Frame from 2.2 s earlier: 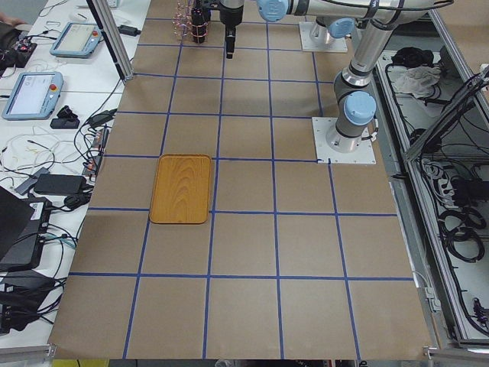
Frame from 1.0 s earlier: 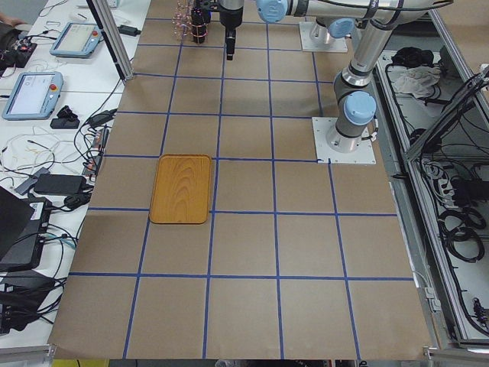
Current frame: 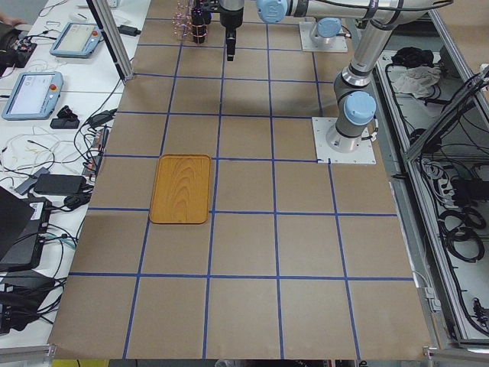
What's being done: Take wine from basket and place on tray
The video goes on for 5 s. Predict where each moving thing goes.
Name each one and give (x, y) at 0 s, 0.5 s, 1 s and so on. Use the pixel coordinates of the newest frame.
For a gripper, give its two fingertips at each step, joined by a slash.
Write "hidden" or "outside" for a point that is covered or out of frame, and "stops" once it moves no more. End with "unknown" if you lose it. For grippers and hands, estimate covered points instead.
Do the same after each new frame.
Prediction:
dark wine bottle: hidden hidden hidden hidden hidden hidden hidden (244, 41) (248, 62) (249, 72) (250, 79)
robot's left gripper: (231, 61)/(231, 45) (231, 61)/(231, 45) (231, 61)/(231, 46) (231, 61)/(231, 46) (230, 61)/(230, 46) (230, 61)/(230, 46) (230, 61)/(230, 46) (230, 61)/(229, 45) (225, 71)/(224, 55) (222, 83)/(223, 65) (221, 86)/(223, 68)
robot's right gripper: outside outside outside outside outside outside outside (247, 21)/(248, 17) (252, 48)/(253, 43) (253, 57)/(254, 52) (254, 63)/(256, 58)

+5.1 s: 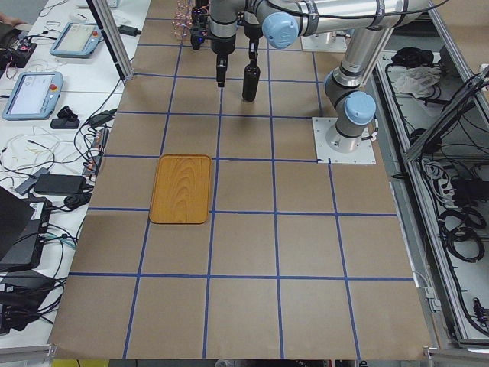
dark wine bottle: (251, 80) (250, 80) (249, 80) (249, 80) (249, 80) (249, 80) (249, 80) (249, 80) (246, 80) (240, 78) (234, 76)
robot's left gripper: (221, 86)/(223, 68) (222, 86)/(224, 68) (222, 86)/(224, 68) (222, 82)/(224, 65) (231, 58)/(232, 42) (246, 50)/(247, 36) (250, 60)/(252, 46) (250, 63)/(252, 50) (249, 66)/(251, 54) (254, 66)/(254, 61) (248, 61)/(248, 56)
robot's right gripper: (254, 63)/(256, 58) (254, 63)/(255, 57) (252, 60)/(255, 49) (237, 33)/(240, 21) outside outside outside outside outside stops

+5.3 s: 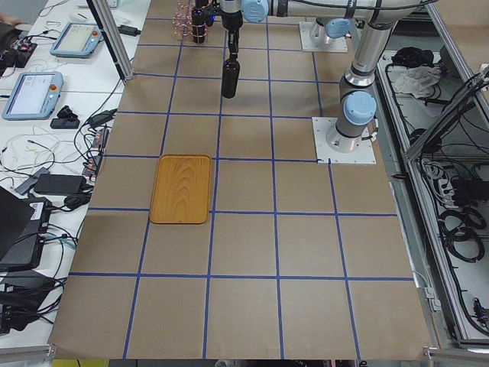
dark wine bottle: (230, 75) (208, 105) (190, 133) (181, 156) (176, 171) stops
robot's left gripper: (232, 59)/(233, 54) (207, 85)/(209, 79) (188, 127)/(191, 121) (178, 154)/(182, 148) (176, 158)/(180, 151) (180, 158)/(184, 151) (179, 156)/(185, 143) (187, 122)/(196, 103) (207, 78)/(211, 61) (222, 51)/(224, 36) (230, 49)/(232, 33)

